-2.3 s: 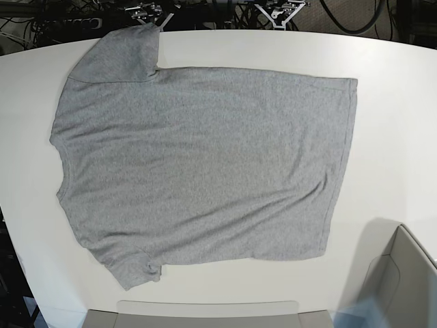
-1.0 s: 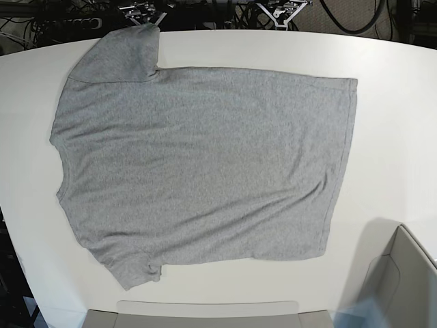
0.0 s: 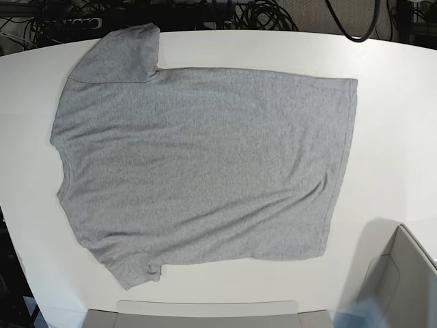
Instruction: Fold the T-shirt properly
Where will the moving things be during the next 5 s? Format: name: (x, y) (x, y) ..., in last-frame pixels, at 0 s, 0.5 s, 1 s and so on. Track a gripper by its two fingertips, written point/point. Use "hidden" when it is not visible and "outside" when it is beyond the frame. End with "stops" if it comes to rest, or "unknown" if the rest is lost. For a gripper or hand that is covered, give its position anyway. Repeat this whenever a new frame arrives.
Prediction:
robot's left gripper: outside outside (317, 22)/(313, 22) (315, 26)/(311, 26) (315, 26)/(311, 26) (315, 29)/(312, 28) (313, 37)/(309, 36) (330, 69)/(319, 70) (353, 74)/(345, 77) (349, 81)/(342, 84) (345, 81)/(344, 82)
robot's right gripper: outside outside (92, 29)/(84, 28) (97, 48)/(85, 43) (90, 63)/(80, 57) (90, 63)/(81, 56) (105, 65)/(97, 59) (106, 59)/(98, 54) (106, 58)/(98, 53) (106, 57)/(97, 52) (109, 50)/(109, 50)

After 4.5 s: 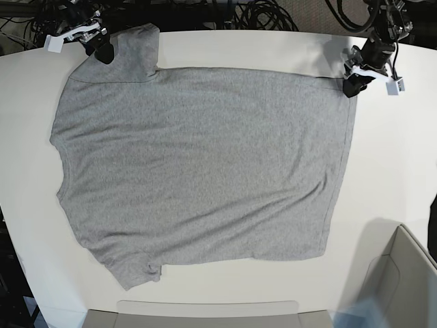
grey T-shirt: (195, 162) (196, 161) (198, 155) (201, 149) (200, 158) (201, 167) (202, 174) (203, 180) (204, 184) (204, 187) (204, 188)
robot's left gripper: (349, 81)/(342, 84) (345, 81)/(344, 82) (345, 66)/(344, 67) (360, 71)/(359, 71) (358, 83)/(357, 83) (365, 111)/(364, 112) (365, 128)/(364, 129) (371, 146)/(370, 146) (363, 156)/(362, 156) (359, 157)/(358, 157) (360, 163)/(353, 167)
robot's right gripper: (106, 57)/(97, 52) (109, 50)/(109, 50) (81, 55)/(80, 55) (77, 73)/(76, 73) (67, 94)/(66, 94) (69, 115)/(68, 115) (80, 133)/(79, 133) (85, 152)/(84, 152) (87, 167)/(86, 167) (87, 183)/(86, 183) (93, 189)/(90, 189)

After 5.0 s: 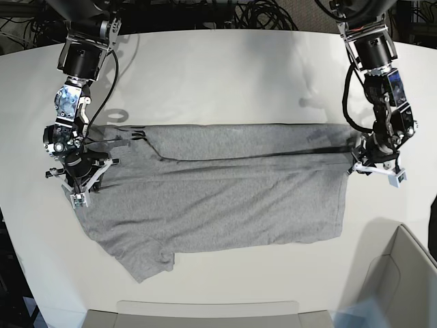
grey T-shirt: (204, 188) (204, 188) (203, 188) (203, 188) (203, 188) (203, 188) (202, 187) (204, 176) (211, 156) (214, 138) (211, 129)
robot's left gripper: (360, 163)/(353, 167) (368, 167)/(359, 172) (360, 147)/(350, 151) (359, 146)/(350, 150) (358, 141)/(347, 146) (348, 135)/(336, 141) (341, 134)/(340, 135) (342, 106)/(341, 107) (355, 81)/(354, 81) (364, 58)/(363, 59) (373, 64)/(362, 66)
robot's right gripper: (93, 189)/(90, 189) (83, 195)/(67, 197) (72, 143)/(58, 142) (74, 144)/(62, 142) (79, 139)/(66, 138) (79, 138)/(66, 138) (74, 132)/(72, 132) (77, 108)/(75, 108) (77, 93)/(75, 94) (67, 80)/(65, 81) (65, 73)/(55, 76)

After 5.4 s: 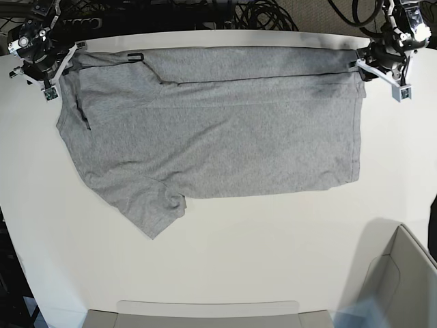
robot's left gripper: (374, 70)/(361, 72) (381, 72)/(368, 74) (374, 106)/(361, 108) (367, 123)/(353, 125) (364, 125)/(351, 127) (365, 127)/(351, 129) (365, 127)/(351, 129) (368, 149)/(353, 152) (365, 175)/(350, 174) (361, 167)/(348, 166) (346, 174)/(332, 172)
robot's right gripper: (63, 73)/(48, 78) (17, 90)/outside (36, 156)/(14, 155) (130, 205)/(109, 208) (124, 183)/(106, 183) (130, 172)/(110, 174) (118, 206)/(100, 209) (136, 198)/(119, 201) stops

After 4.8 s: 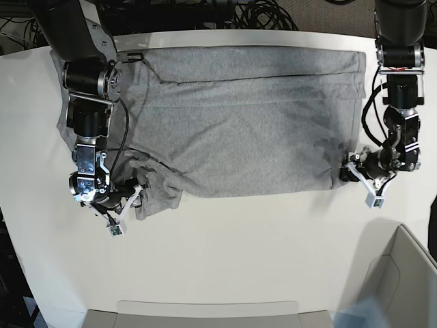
grey T-shirt: (206, 124) (206, 124) (208, 124) (207, 121) (206, 118) (200, 107) (201, 103) (200, 99) (199, 95) (201, 93) (202, 92)
robot's left gripper: (351, 172)/(337, 170) (338, 172)/(337, 172) (354, 172)/(353, 172) (350, 164)/(349, 164) (362, 154)/(361, 154) (359, 139)/(359, 138) (357, 122)/(356, 122) (370, 112)/(369, 112) (369, 102)/(369, 102) (363, 85)/(362, 85) (362, 77)/(361, 77)
robot's right gripper: (137, 196)/(120, 200) (137, 197)/(131, 199) (134, 200)/(134, 200) (125, 198)/(125, 198) (110, 185)/(109, 185) (82, 196)/(81, 196) (79, 161)/(79, 161) (76, 150)/(76, 150) (61, 144)/(61, 144) (67, 112)/(67, 112) (73, 101)/(72, 101)

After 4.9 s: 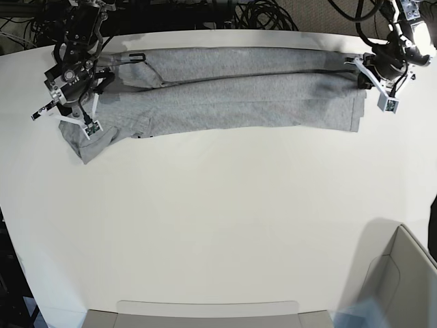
grey T-shirt: (202, 92) (202, 90) (202, 90) (202, 91) (206, 95) (219, 101) (225, 103) (237, 101) (226, 99) (216, 99) (208, 99)
robot's left gripper: (360, 80)/(359, 79) (361, 70)/(360, 70) (371, 83)/(357, 78) (365, 84)/(349, 78) (360, 82)/(345, 78) (349, 98)/(346, 97) (372, 113)/(370, 113) (395, 126)/(392, 125) (335, 109)/(332, 108) (281, 109)/(278, 107) (252, 107)/(249, 104)

